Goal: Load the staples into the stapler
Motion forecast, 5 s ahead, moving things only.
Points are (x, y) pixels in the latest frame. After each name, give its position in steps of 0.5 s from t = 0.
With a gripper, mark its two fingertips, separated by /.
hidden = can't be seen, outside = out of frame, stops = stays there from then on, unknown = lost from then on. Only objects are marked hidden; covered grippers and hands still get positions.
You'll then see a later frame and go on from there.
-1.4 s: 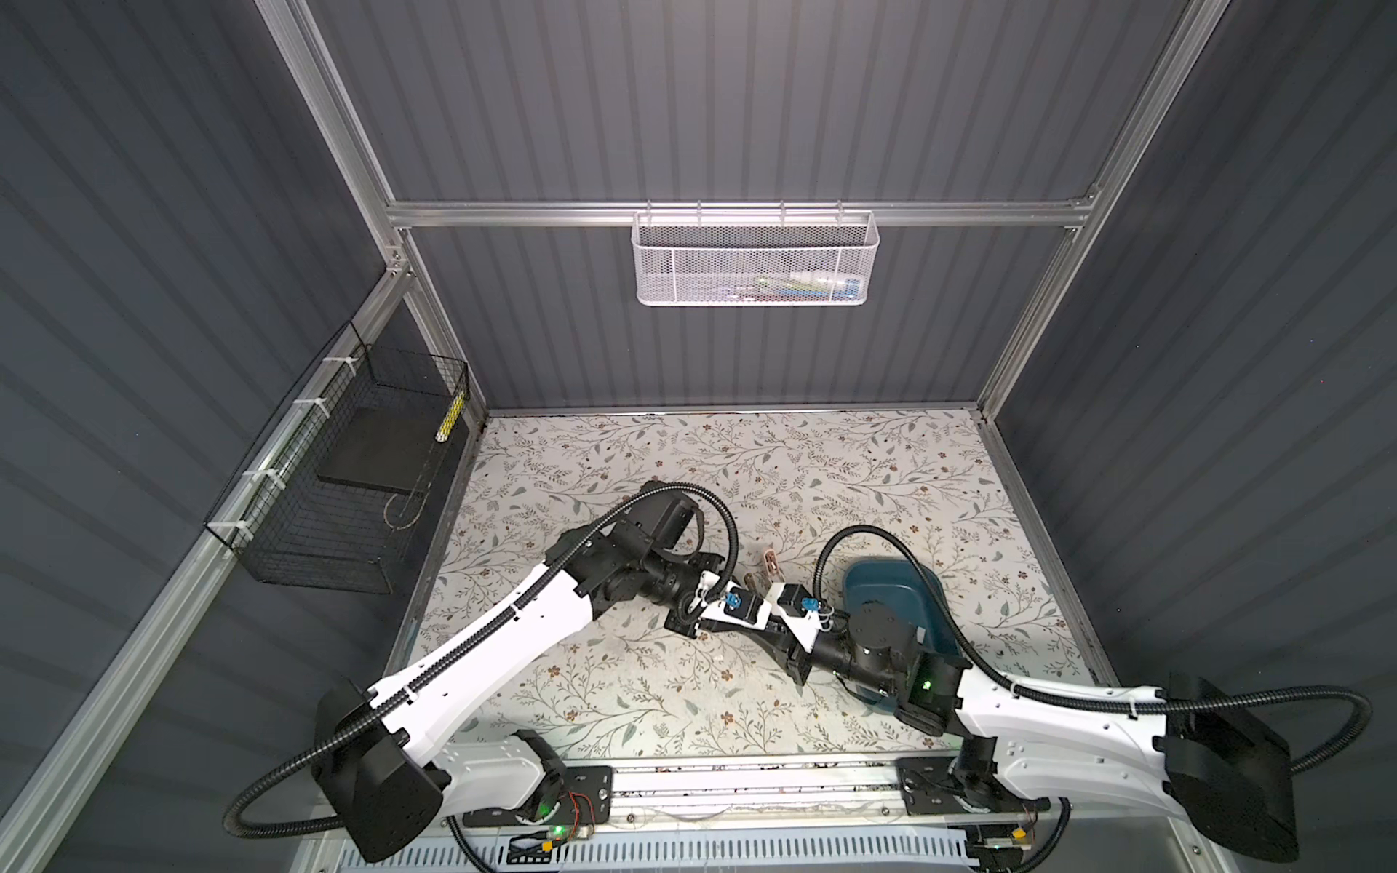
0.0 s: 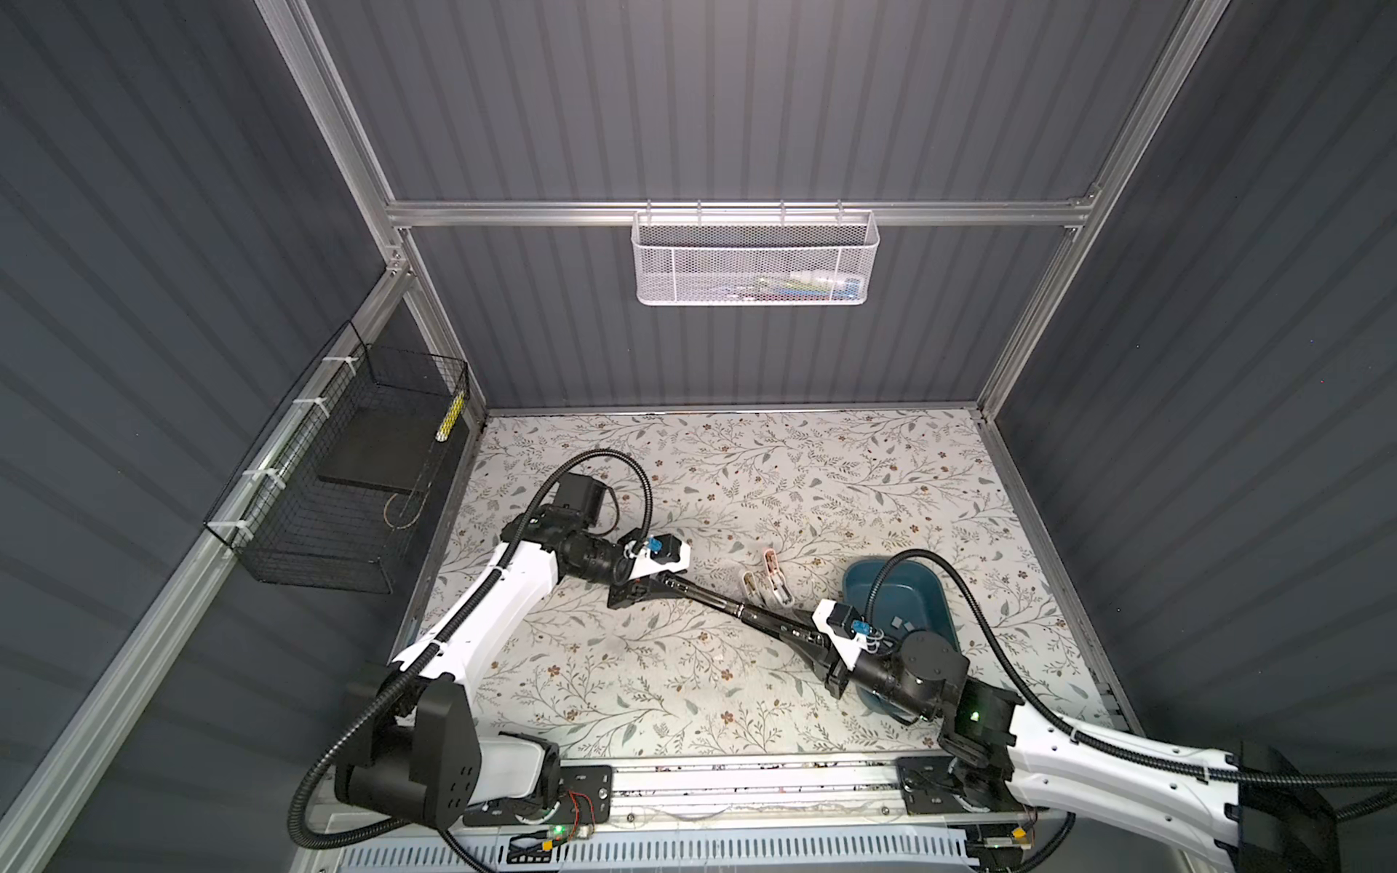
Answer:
robot's left gripper: (680, 571)/(679, 590) (639, 513)/(642, 540) (565, 368)/(626, 388) (666, 516)/(711, 499) (656, 523)/(701, 505) (613, 541)/(659, 523) (561, 553)/(623, 536) (553, 580)/(614, 570) stops
robot's right gripper: (782, 635)/(792, 616) (769, 647)/(778, 627) (738, 629)/(752, 616) (733, 633)/(748, 622) (743, 638)/(759, 627) (744, 643)/(772, 623) (831, 544)/(862, 544) (887, 628)/(918, 636) (863, 622)/(888, 633) (857, 616)/(881, 625) (860, 614)/(881, 622)

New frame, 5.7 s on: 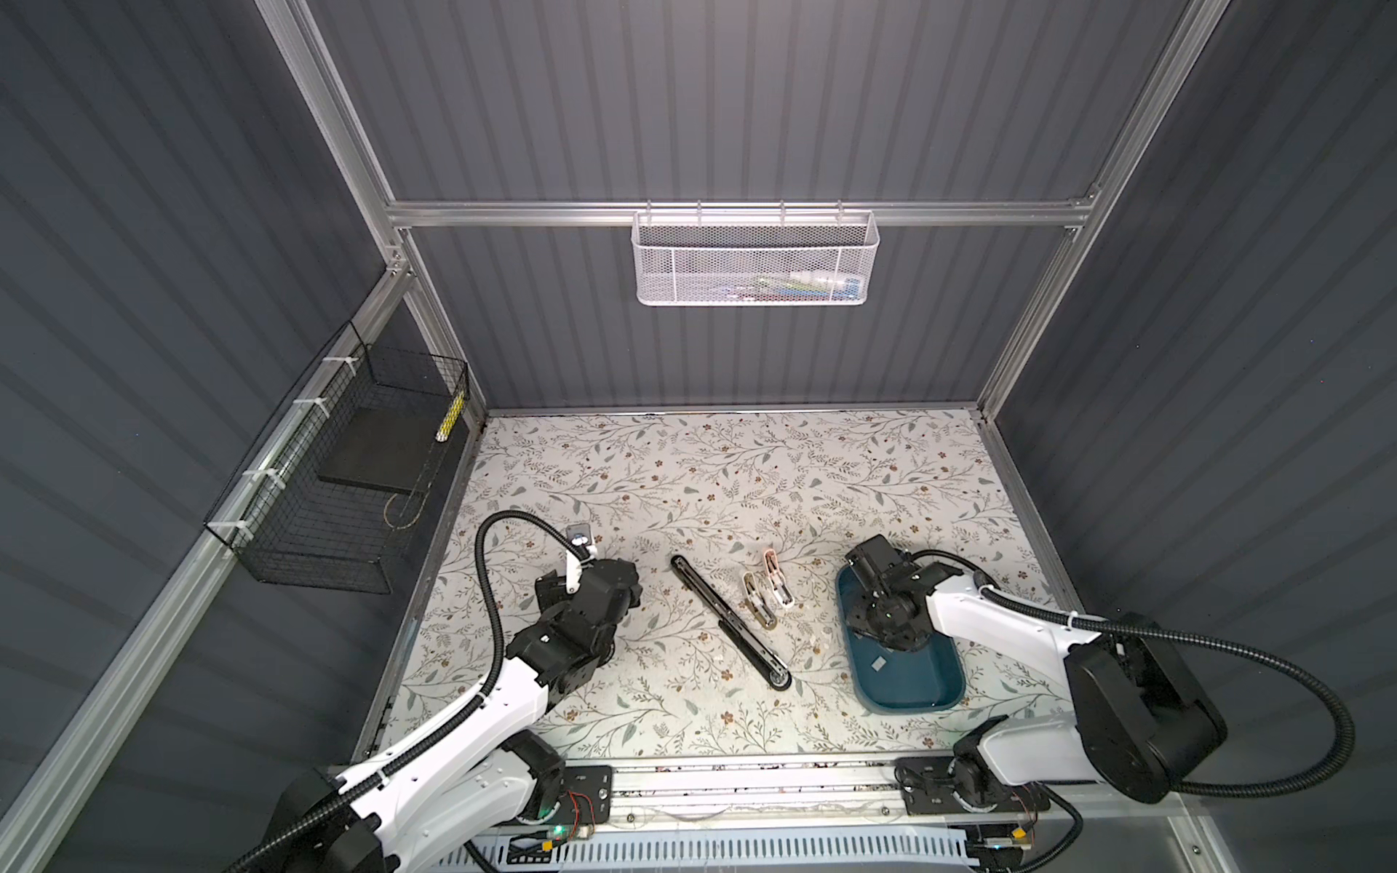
robot's right gripper: (862, 625)/(875, 630) (862, 625)/(883, 633) (874, 635)/(902, 646) (882, 649)/(910, 657) (888, 646)/(915, 653) (883, 638)/(903, 644) (886, 640)/(898, 644) (888, 639)/(896, 641) (894, 625)/(900, 627) (878, 602)/(884, 603) (816, 599)/(821, 597)

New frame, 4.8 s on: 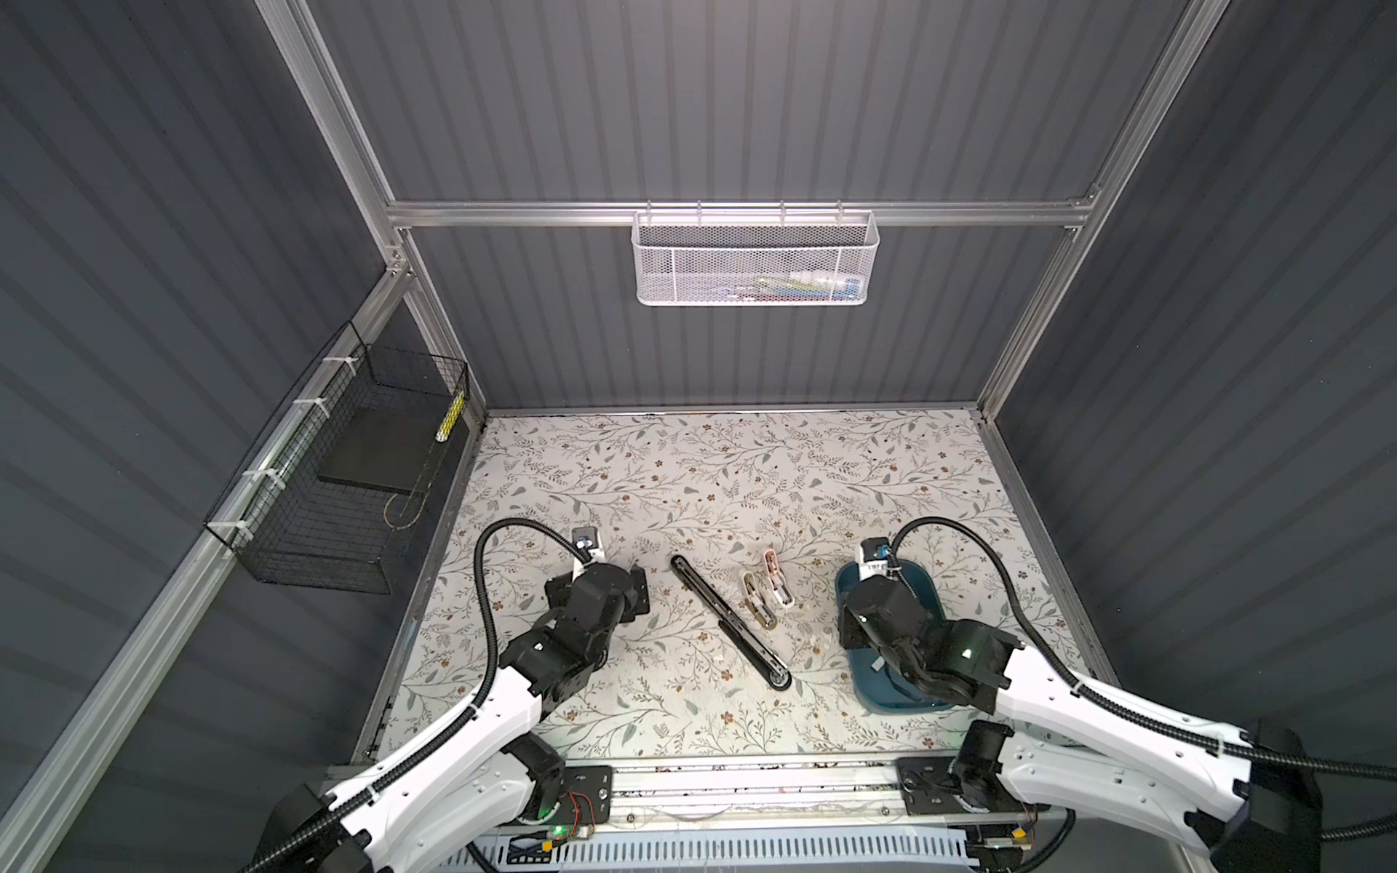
robot's left gripper: (576, 575)/(635, 568) (579, 580)/(637, 574) (598, 606)/(654, 603) (609, 612)/(663, 612) stops
robot's right gripper: (844, 596)/(850, 596) (792, 610)/(797, 607) (767, 628)/(771, 625) (759, 635)/(762, 632) (758, 646)/(762, 642) (757, 642)/(760, 638) (759, 646)/(762, 642) (759, 647)/(762, 644) (755, 652)/(759, 648) (759, 659)/(762, 656) (767, 676)/(779, 666)

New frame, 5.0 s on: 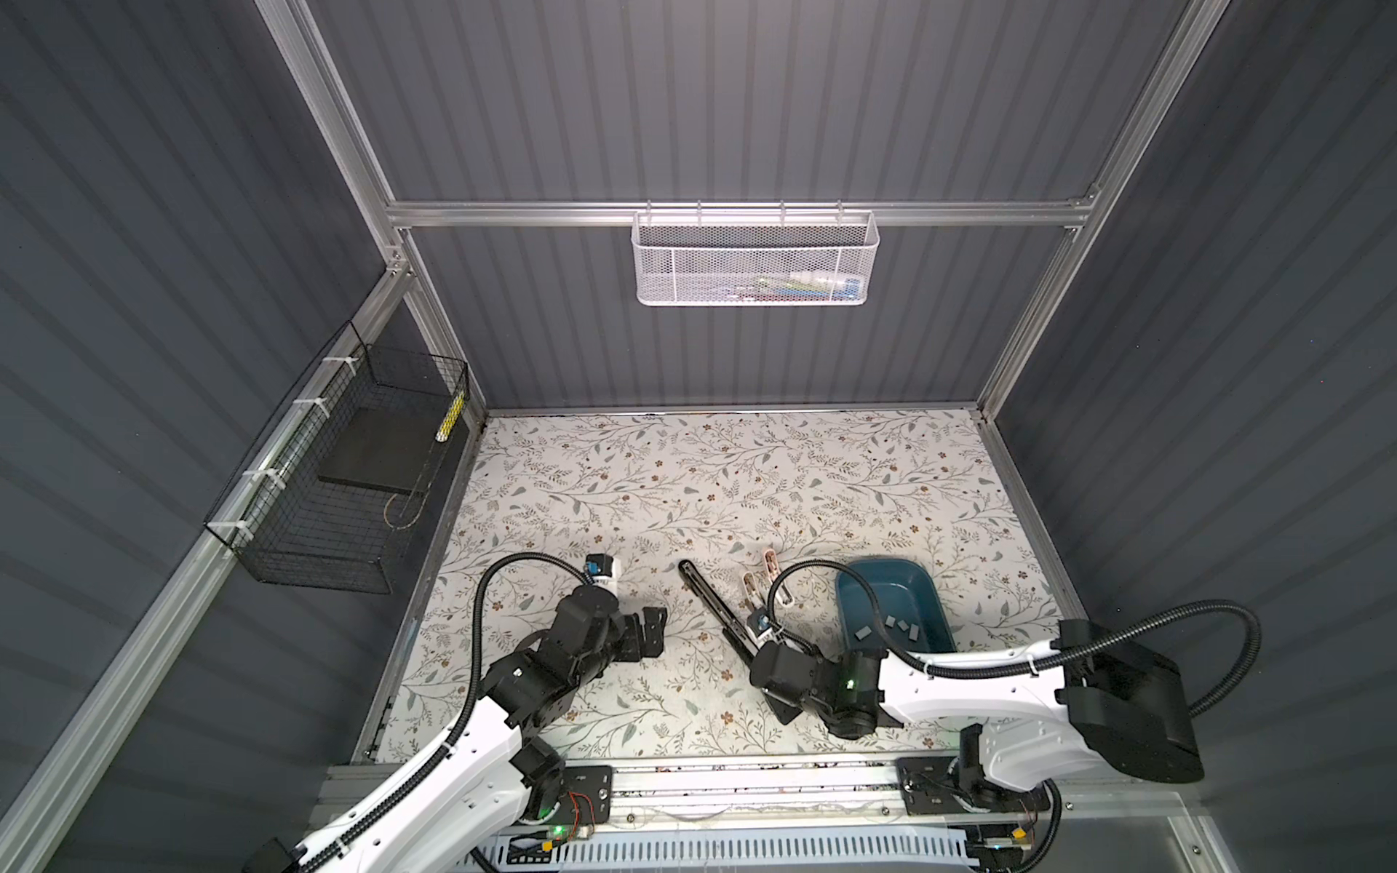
long black stapler: (733, 629) (733, 629) (707, 619) (674, 613) stops
robot's right gripper: (767, 676)/(779, 666) (771, 681)/(786, 668) (744, 670)/(750, 665) (691, 662)/(706, 653) (678, 650)/(706, 634) (768, 615)/(797, 612) (901, 632)/(924, 642) (883, 612)/(903, 620) (859, 610)/(879, 619) (859, 626)/(877, 635) (856, 627)/(871, 635)

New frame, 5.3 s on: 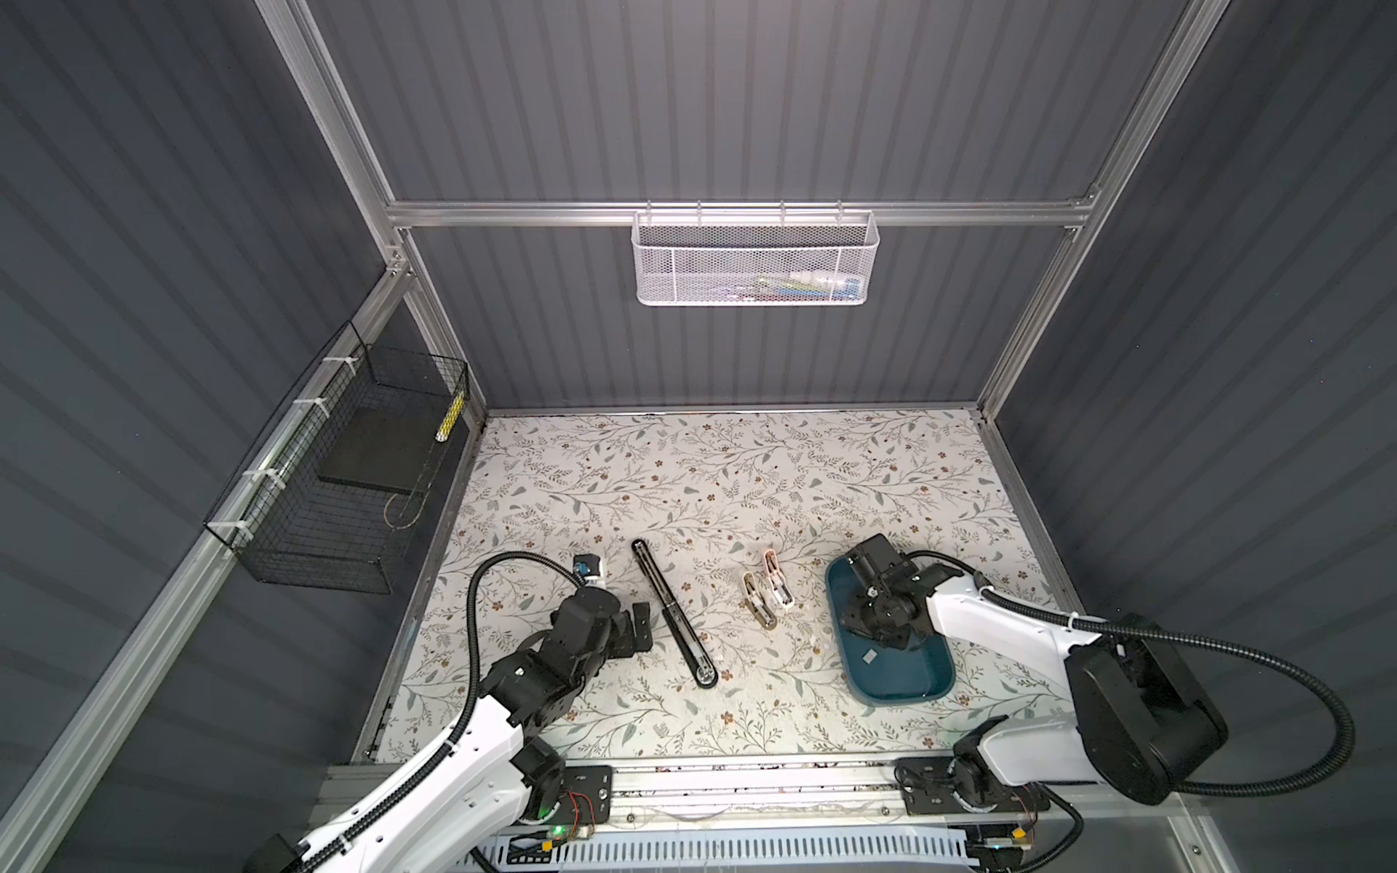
robot's right gripper: (851, 624)/(863, 630) (854, 621)/(860, 623) (858, 606)/(863, 607) (831, 590)/(837, 589) (808, 612)/(814, 610) (818, 607)/(824, 606) (827, 600)/(833, 600) (790, 583)/(795, 581) (770, 601)/(774, 598) (766, 603)/(770, 599) (759, 603)/(763, 600)

